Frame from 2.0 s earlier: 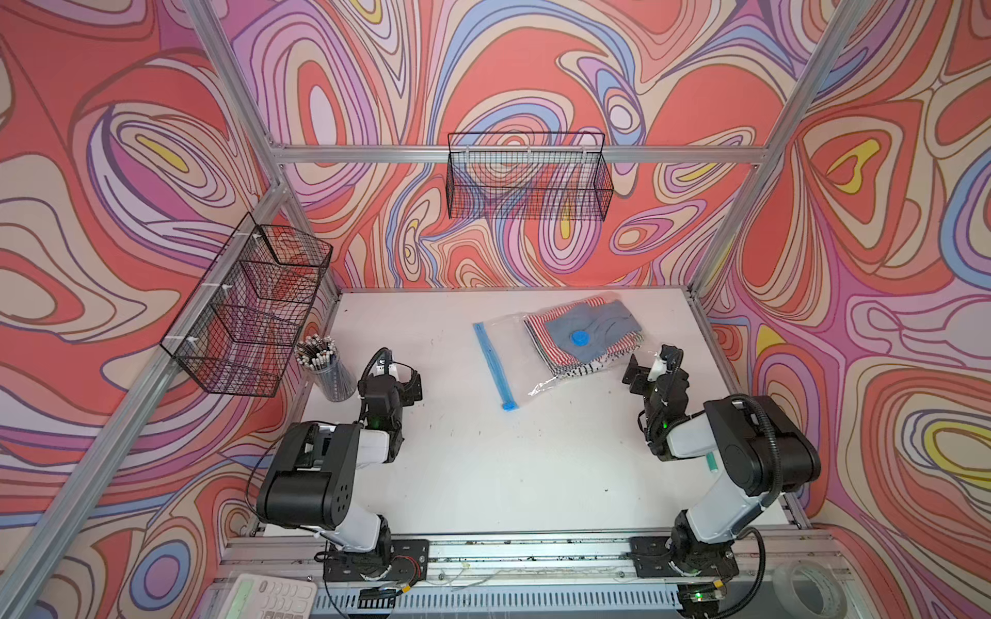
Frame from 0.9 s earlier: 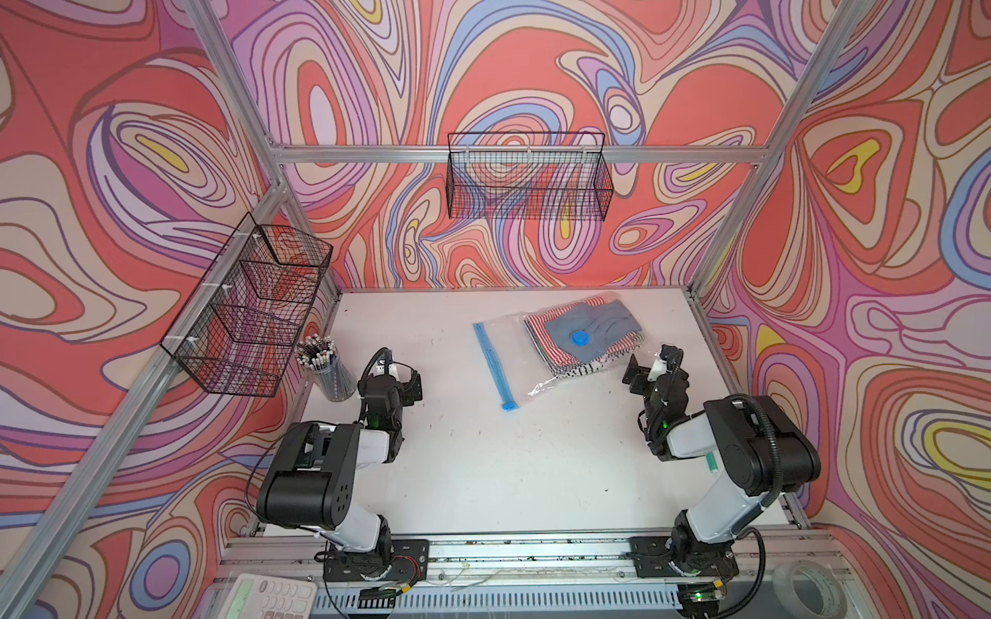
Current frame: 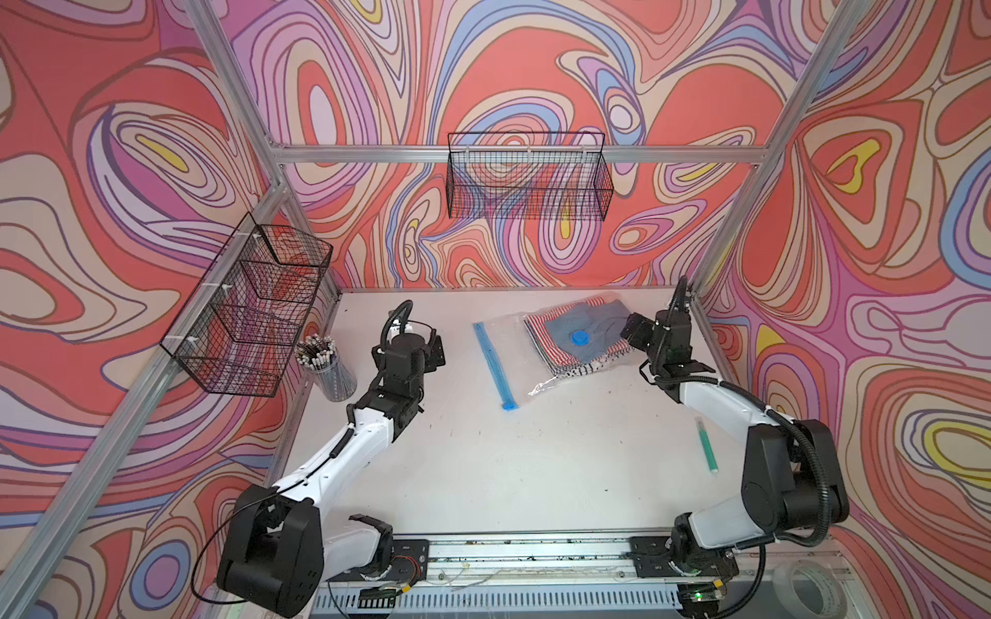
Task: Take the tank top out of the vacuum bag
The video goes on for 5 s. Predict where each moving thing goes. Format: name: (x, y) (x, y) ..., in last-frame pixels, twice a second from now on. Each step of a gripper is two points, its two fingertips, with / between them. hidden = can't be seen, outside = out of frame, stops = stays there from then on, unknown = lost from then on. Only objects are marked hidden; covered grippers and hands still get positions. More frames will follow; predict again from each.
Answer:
blue-grey tank top: (590, 330) (590, 330) (590, 330) (590, 330) (590, 330) (590, 329) (586, 326) (579, 323) (574, 322) stops
left gripper: (432, 331)/(443, 344) (462, 351)/(471, 370) (473, 357)/(481, 379) (473, 356)/(482, 378) (474, 356)/(483, 378) (474, 359)/(483, 381) (474, 359)/(483, 381) (473, 361)/(483, 382) (472, 362)/(482, 383) (473, 360)/(482, 382) (477, 354)/(484, 375)
right gripper: (621, 333)/(632, 316) (629, 355)/(641, 340) (634, 360)/(645, 346) (638, 356)/(647, 343) (641, 353)/(649, 340) (639, 347)/(645, 340) (634, 329)/(637, 324) (618, 300)/(621, 296) (605, 288)/(608, 283) (603, 271)/(606, 267) (598, 261)/(601, 257)

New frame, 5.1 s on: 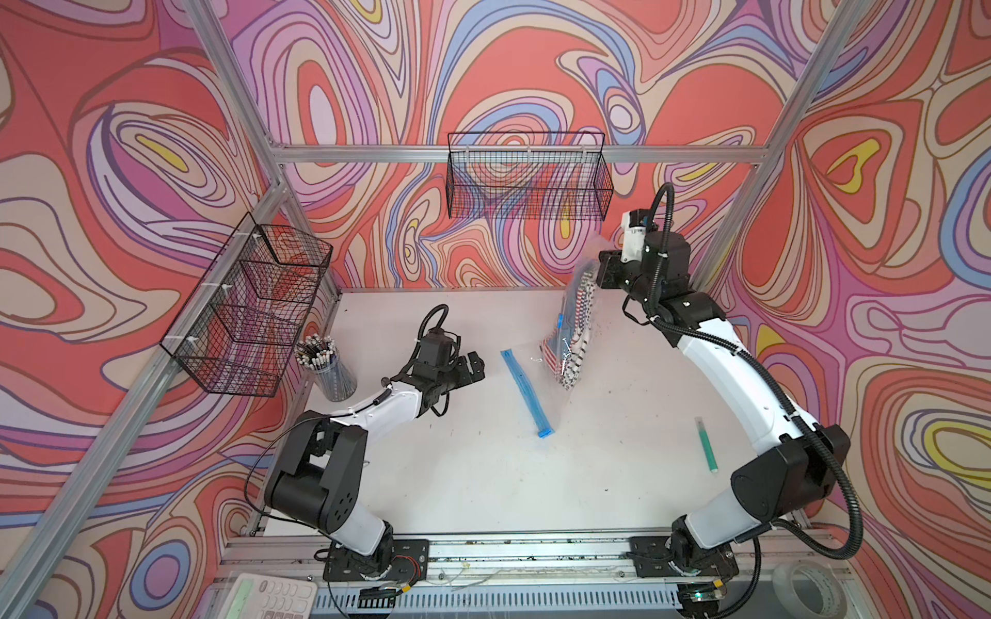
clear vacuum bag with blue zip: (561, 348) (572, 347) (582, 338) (594, 347) (598, 351) (599, 350) (599, 350) (594, 351) (581, 353) (574, 354) (572, 353)
blue-grey tank top: (573, 314) (573, 318) (579, 319) (599, 336) (608, 339) (611, 338) (611, 338) (607, 341) (598, 345) (591, 348) (586, 349)
folded striped clothes: (571, 334) (580, 342) (586, 343) (596, 355) (601, 354) (602, 351) (602, 351) (595, 354) (577, 360) (567, 364) (563, 364)
left gripper: (477, 353)/(485, 374) (477, 355)/(485, 376) (479, 356)/(487, 378) (480, 357)/(489, 379) (484, 358)/(493, 378) (487, 359)/(496, 379) (487, 360)/(497, 380) (487, 364)/(496, 383) (484, 371)/(492, 389) (493, 372)/(498, 386) (508, 369)/(512, 380)
right gripper: (598, 260)/(601, 255) (601, 254)/(605, 249) (604, 249)/(607, 244) (603, 289)/(608, 279) (594, 352)/(597, 334) (572, 399)/(571, 383) (552, 390)/(554, 382) (534, 382)/(537, 377) (518, 373)/(519, 369) (507, 369)/(509, 364) (509, 365)/(511, 360)

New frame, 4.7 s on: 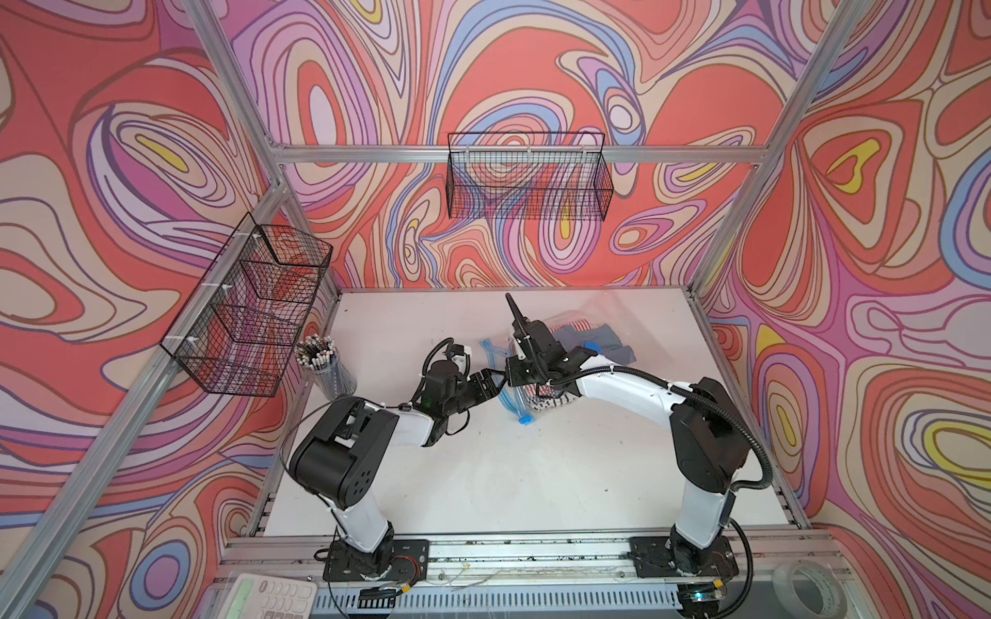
left gripper: (502, 371)/(506, 382) (513, 368)/(516, 379) (524, 364)/(527, 375) (531, 362)/(534, 373) (536, 360)/(539, 371) (541, 357)/(544, 368) (544, 357)/(547, 368) (551, 354)/(554, 365) (556, 353)/(559, 362) (553, 356)/(554, 361) (538, 358)/(539, 362)
right gripper: (506, 367)/(508, 362) (511, 363)/(512, 359) (514, 361)/(516, 357) (517, 361)/(518, 356) (519, 359)/(520, 355) (520, 357)/(522, 353) (521, 357)/(523, 353) (526, 356)/(528, 352) (531, 357)/(533, 353) (530, 359)/(532, 352) (544, 363)/(548, 347)

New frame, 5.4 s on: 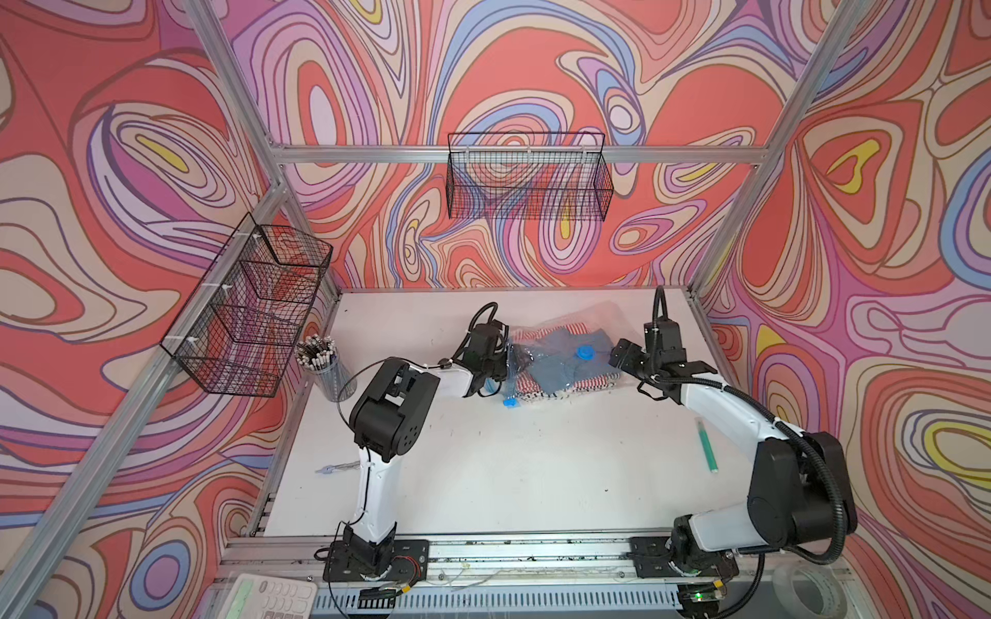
clear vacuum bag with blue zip: (568, 354) (567, 356) (565, 355) (564, 354) (564, 356) (564, 357) (555, 361) (547, 365) (539, 365) stops
blue-grey tank top: (562, 361) (562, 361) (560, 360) (559, 360) (560, 362) (561, 364) (551, 368) (541, 372) (528, 373) stops
folded striped clothes: (562, 364) (561, 364) (560, 363) (559, 363) (559, 364) (559, 365) (551, 369) (542, 372) (533, 374) stops
left gripper: (526, 359)/(528, 364) (525, 361)/(526, 365) (522, 359)/(524, 363) (520, 357)/(522, 361) (519, 357)/(521, 361) (517, 357)/(519, 362) (509, 359)/(510, 364) (500, 360)/(500, 365) stops
right gripper: (609, 361)/(619, 342) (622, 385)/(633, 373) (621, 379)/(628, 372) (619, 382)/(626, 375) (626, 391)/(635, 383) (638, 399)/(647, 388) (642, 399)/(653, 388) (646, 399)/(658, 388) (637, 386)/(649, 374) (587, 363)/(594, 348) (546, 368)/(551, 354)

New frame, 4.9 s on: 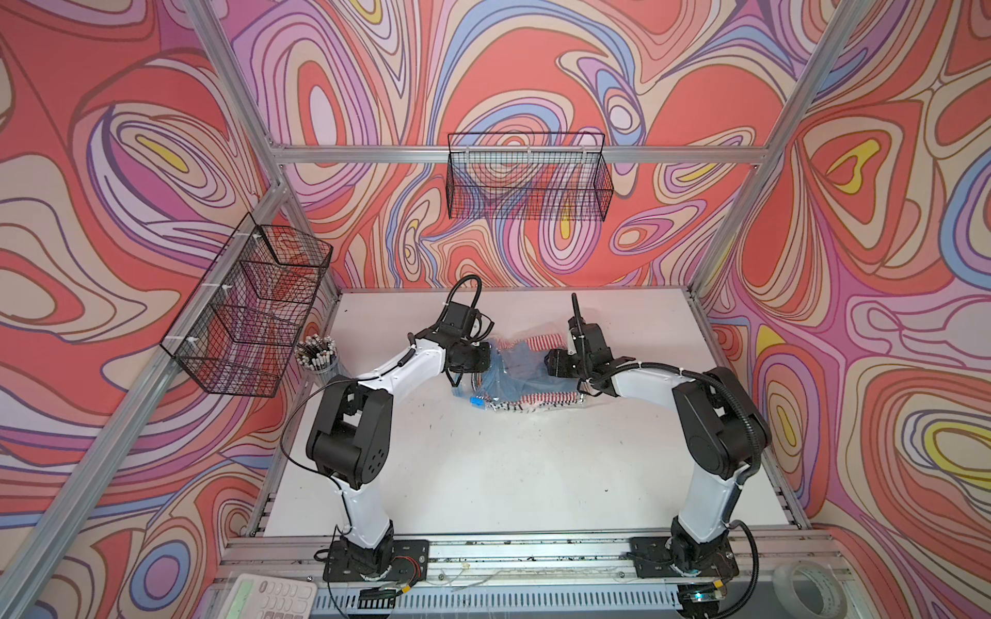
clear vacuum bag with blue zip: (537, 365) (540, 366) (555, 368) (574, 370) (590, 371) (598, 372) stops
blue-grey tank top: (523, 373) (525, 373) (527, 371) (529, 369) (527, 367) (508, 369) (491, 371) (475, 373) (461, 374) stops
folded striped clothes: (533, 374) (535, 374) (549, 375) (566, 376) (581, 376) (590, 375) stops
left gripper: (492, 359)/(492, 364) (494, 360)/(494, 365) (493, 360)/(493, 364) (491, 358)/(491, 363) (487, 357)/(487, 362) (475, 354)/(475, 360) (472, 347)/(472, 358) (469, 339)/(470, 356) (467, 336)/(468, 357) (469, 351)/(472, 372) (471, 367)/(475, 386)
right gripper: (545, 367)/(550, 351) (551, 373)/(555, 364) (568, 375)/(571, 368) (586, 376)/(589, 369) (602, 376)/(605, 370) (606, 374)/(610, 367) (603, 366)/(608, 354) (600, 358)/(606, 341) (592, 353)/(598, 334) (562, 363)/(567, 349) (532, 373)/(537, 364)

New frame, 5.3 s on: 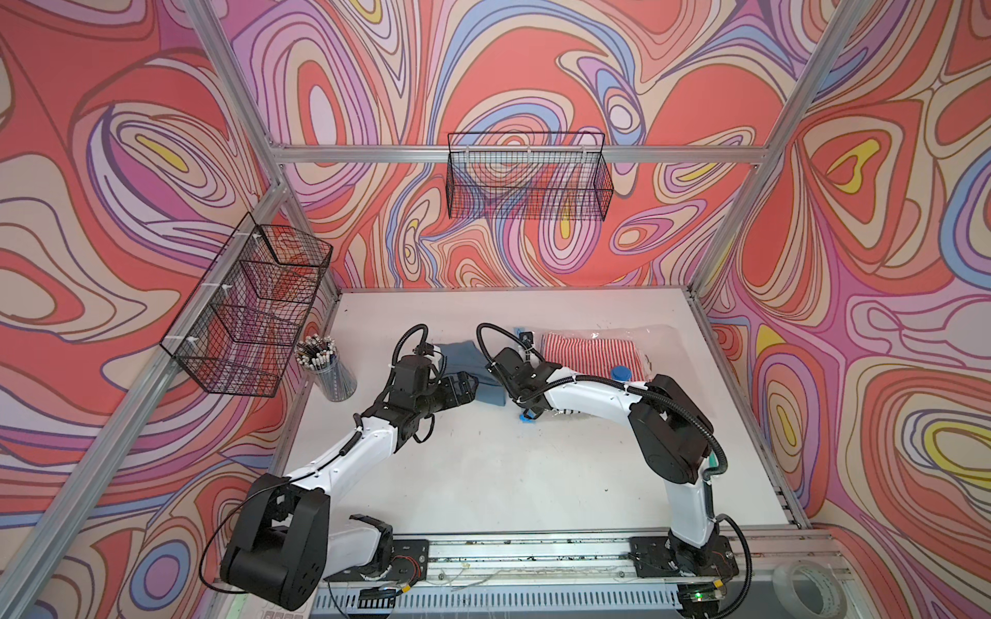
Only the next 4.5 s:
left gripper: (472, 376)/(477, 395) (477, 375)/(479, 393) (499, 371)/(500, 390) (515, 366)/(517, 384) (523, 365)/(525, 381) (528, 365)/(530, 381) (532, 365)/(534, 380) stops

